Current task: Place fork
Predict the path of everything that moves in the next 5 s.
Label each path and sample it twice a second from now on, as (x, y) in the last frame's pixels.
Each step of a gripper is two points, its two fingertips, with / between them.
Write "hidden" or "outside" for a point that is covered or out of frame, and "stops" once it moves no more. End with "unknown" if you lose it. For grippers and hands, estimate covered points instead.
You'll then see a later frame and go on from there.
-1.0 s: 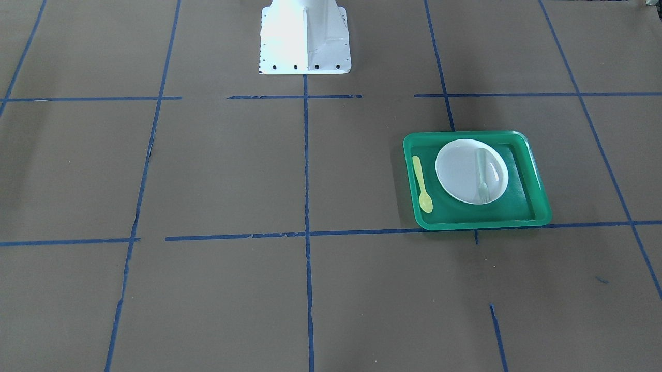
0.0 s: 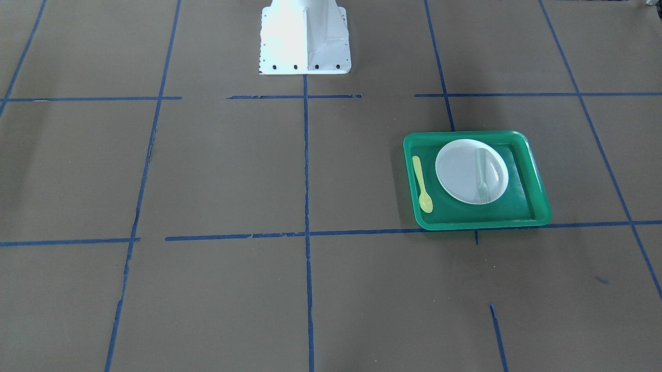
pale green plastic fork: (482, 175) (482, 175) (482, 175) (482, 175) (482, 175) (482, 175) (485, 175) (488, 174) (492, 173) (500, 173) (508, 173)
black robot gripper: outside outside (526, 160)/(565, 164) (494, 170)/(530, 171) (478, 173)/(509, 173) (474, 172)/(498, 173) (479, 172)/(490, 171) (482, 171)/(489, 170) (487, 169)/(497, 168) (499, 168)/(520, 167) (512, 167)/(542, 167)

